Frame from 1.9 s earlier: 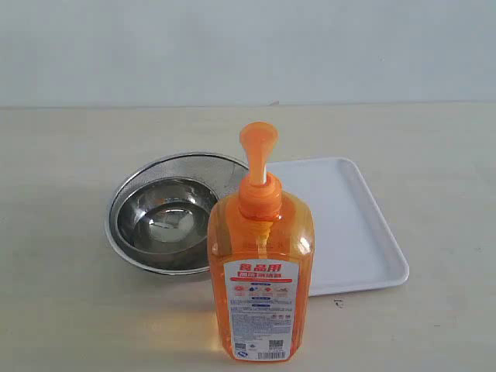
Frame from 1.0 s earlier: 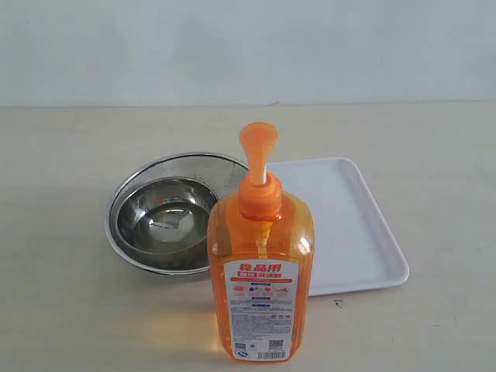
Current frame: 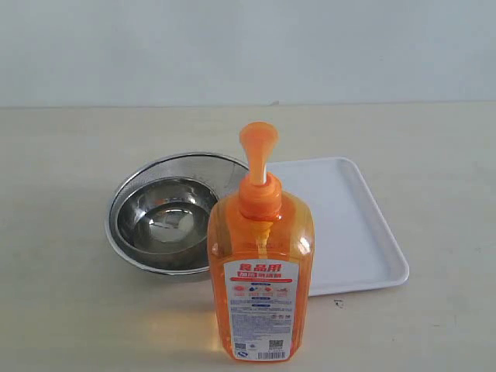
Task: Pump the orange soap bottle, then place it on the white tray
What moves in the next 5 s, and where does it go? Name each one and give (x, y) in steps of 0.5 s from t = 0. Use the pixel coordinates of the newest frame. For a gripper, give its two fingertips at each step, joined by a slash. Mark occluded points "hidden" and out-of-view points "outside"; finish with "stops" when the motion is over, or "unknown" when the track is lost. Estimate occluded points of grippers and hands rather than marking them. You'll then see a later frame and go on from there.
robot's left gripper: outside outside outside (26, 49)/(28, 52) (161, 177)/(161, 181) (169, 174)/(170, 231) (173, 186)/(174, 242) (183, 197)/(183, 252) (192, 203)/(194, 260) (190, 199)/(195, 257) (204, 212)/(214, 285)

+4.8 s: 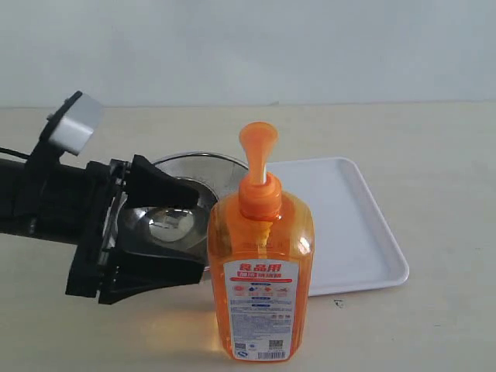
orange soap pump bottle: (260, 260) (260, 260) (260, 260) (260, 260) (260, 259) (261, 256) (262, 252) (262, 249) (260, 253) (253, 254) (194, 209)
robot's left gripper: (200, 201)/(206, 270) (210, 214)/(219, 288) (230, 206)/(239, 283) (245, 215)/(253, 281) (256, 215)/(265, 281) (261, 219)/(271, 279) (270, 220)/(276, 278) (271, 222)/(277, 262) (272, 226)/(276, 266) (265, 224)/(266, 271) (246, 189)/(249, 249)

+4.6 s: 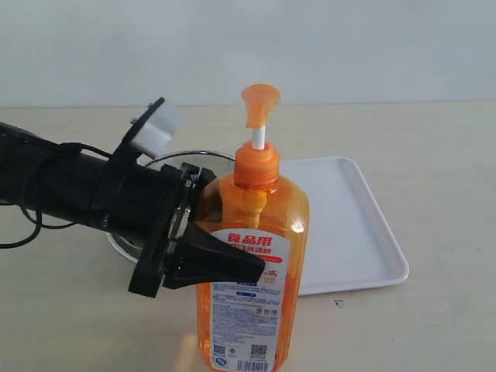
orange soap pump bottle: (250, 253) (185, 202) (120, 151) (54, 101) (56, 120) (58, 140) (61, 156) (69, 160) (72, 164) (74, 166) (72, 168)
steel mesh strainer: (188, 213) (188, 213) (188, 213) (188, 213) (188, 213) (188, 213) (188, 213) (188, 213) (193, 215) (198, 216) (198, 216)
small steel bowl: (167, 218) (167, 218) (167, 218) (167, 218) (167, 218) (167, 218) (167, 218) (168, 218) (172, 219) (177, 221) (177, 221)
robot's left gripper: (265, 219)/(265, 268) (241, 177)/(246, 240) (141, 86)/(172, 138) (28, 51)/(78, 81) outside/(15, 43) (8, 91)/(57, 94) (52, 135)/(93, 139) (57, 135)/(96, 139) (57, 136)/(97, 138) (60, 141)/(99, 143) (57, 142)/(97, 145)

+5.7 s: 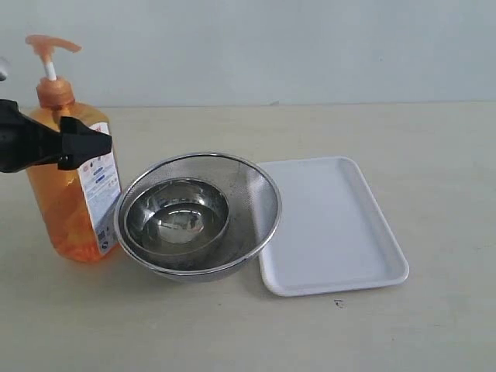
steel mesh strainer: (198, 216) (198, 216) (205, 217) (212, 217) stops
small steel bowl: (177, 221) (177, 221) (183, 221) (188, 220) stops
robot's left gripper: (53, 140)/(109, 144) (60, 157)/(114, 165) (55, 191)/(110, 202) (32, 183)/(91, 203) (17, 202)/(80, 211) (1, 181)/(67, 194) (5, 195)/(69, 213) outside outside outside outside

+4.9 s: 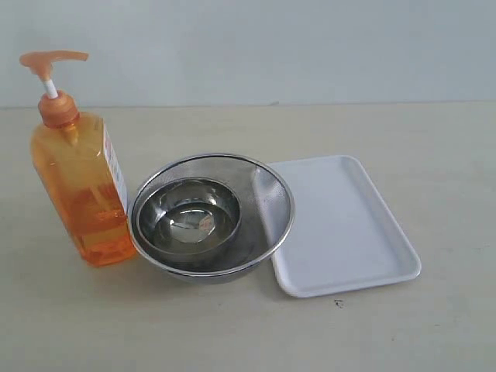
robot's left gripper: outside outside outside outside outside outside outside outside outside outside/(5, 199) outside/(0, 199)

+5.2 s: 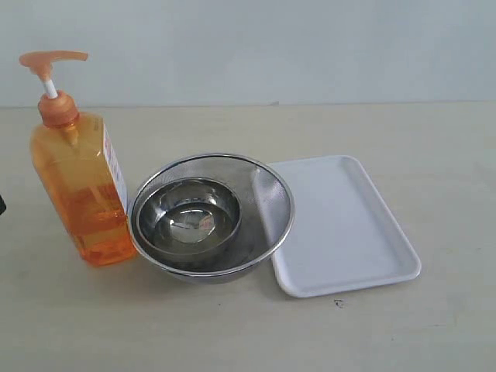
robot's left gripper: outside outside/(27, 213) outside/(58, 223) (24, 234)/(85, 250) (42, 245)/(96, 262) outside/(16, 226) outside/(28, 202) (13, 215)/(77, 225) (73, 213)/(132, 222) (73, 199)/(134, 210) (56, 187)/(121, 198)

